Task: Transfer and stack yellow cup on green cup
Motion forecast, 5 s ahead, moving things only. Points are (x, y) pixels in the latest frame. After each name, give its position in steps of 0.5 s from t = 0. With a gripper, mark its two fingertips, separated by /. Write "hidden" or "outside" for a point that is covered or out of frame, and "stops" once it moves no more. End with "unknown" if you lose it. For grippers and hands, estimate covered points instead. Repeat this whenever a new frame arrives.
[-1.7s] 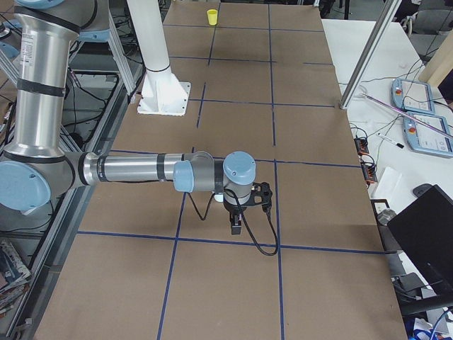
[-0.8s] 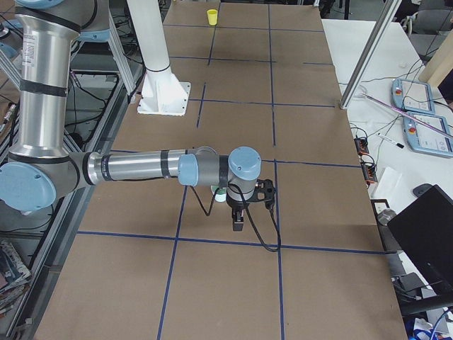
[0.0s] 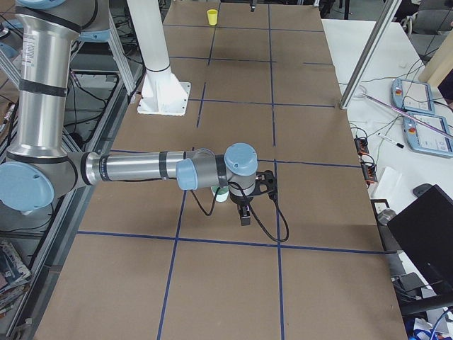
yellow cup: (212, 17) (212, 17) (212, 17) (212, 17) (212, 17) hidden hidden hidden hidden (234, 13) (248, 16)
robot's left gripper: (247, 9)/(248, 14) (244, 19)/(250, 27) (234, 29)/(242, 37) (224, 26)/(235, 30) (213, 19)/(225, 19) (207, 18)/(218, 17) (204, 20)/(215, 18) (203, 18)/(213, 17) (202, 13)/(210, 12) (214, 10)/(222, 12) (243, 14)/(251, 18)
robot's right gripper: (240, 197)/(244, 220) (239, 193)/(244, 216) (234, 192)/(238, 216) (232, 190)/(237, 213) (231, 187)/(236, 209) (229, 182)/(235, 204) (229, 179)/(234, 201) (229, 177)/(235, 199) (229, 172)/(234, 194) (231, 167)/(236, 188) (235, 164)/(241, 186)

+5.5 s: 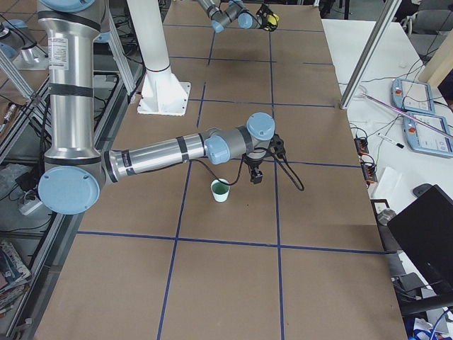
yellow cup: (272, 21) (279, 30) (279, 44) (266, 55) (253, 65) (240, 75) (235, 76) (232, 76) (230, 76) hidden hidden
robot's left gripper: (266, 22)/(272, 28) (280, 31)/(282, 38) (278, 49)/(277, 55) (264, 65)/(259, 72) (253, 73)/(245, 79) (245, 77)/(238, 83) (240, 79)/(232, 85) (238, 80)/(231, 86) stops
robot's right gripper: (245, 159)/(252, 179) (256, 135)/(261, 153) (254, 105)/(258, 121) (253, 83)/(255, 98) (249, 75)/(250, 90) (246, 70)/(246, 85) (241, 70)/(241, 86) (236, 71)/(235, 86) (235, 71)/(234, 86) (235, 72)/(236, 87) (234, 76)/(235, 84)

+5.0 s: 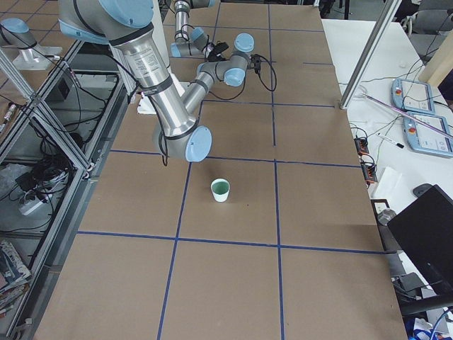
yellow cup: hidden hidden hidden hidden hidden (246, 107) (241, 129) (236, 151) (231, 169) (226, 176) (223, 181)
robot's left gripper: (236, 81)/(228, 86) (236, 81)/(228, 87) (237, 78)/(225, 86) (237, 78)/(225, 86) (237, 78)/(225, 86) (237, 77)/(225, 84) (236, 79)/(226, 85) (241, 84)/(234, 89) (243, 85)/(238, 89) stops
robot's right gripper: (234, 76)/(234, 84) (233, 80)/(233, 82) (233, 81)/(234, 82) (235, 84)/(235, 84) (239, 95)/(239, 96) (251, 111)/(251, 112) (258, 128)/(258, 129) (245, 156)/(245, 157) (227, 177)/(227, 178) (223, 185)/(222, 185) (222, 185)/(222, 186)

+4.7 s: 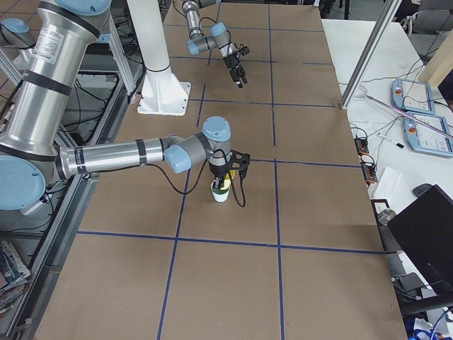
yellow cup: (224, 179) (223, 182) (221, 186) (220, 188) (220, 188) (220, 188) (220, 188) (220, 188) hidden hidden hidden
robot's left gripper: (243, 86)/(238, 90) (243, 86)/(238, 90) (244, 85)/(239, 90) (252, 75)/(250, 81) (259, 55)/(257, 62) (262, 31)/(259, 37) (264, 4)/(259, 10) outside/(250, 2) outside/(244, 3) stops
robot's right gripper: (222, 185)/(222, 186) (222, 184)/(221, 187) (225, 176)/(222, 190) (237, 167)/(234, 186) (248, 178)/(247, 199) (259, 193)/(260, 215) (266, 196)/(269, 219) (258, 204)/(260, 228) (251, 209)/(251, 233) (251, 211)/(252, 235) (252, 200)/(253, 223)

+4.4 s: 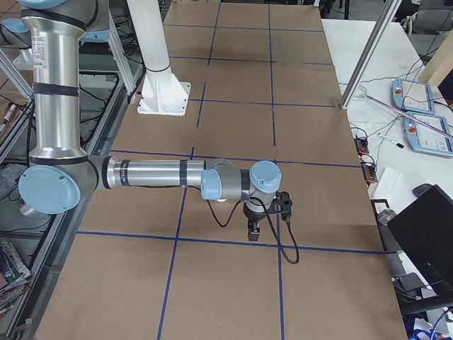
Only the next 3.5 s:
robot's right gripper: (250, 212)/(251, 236) (253, 203)/(254, 226) (248, 199)/(248, 222) (244, 203)/(243, 226) (243, 202)/(244, 225) (243, 202)/(244, 225) (239, 203)/(241, 226) (232, 204)/(233, 227)

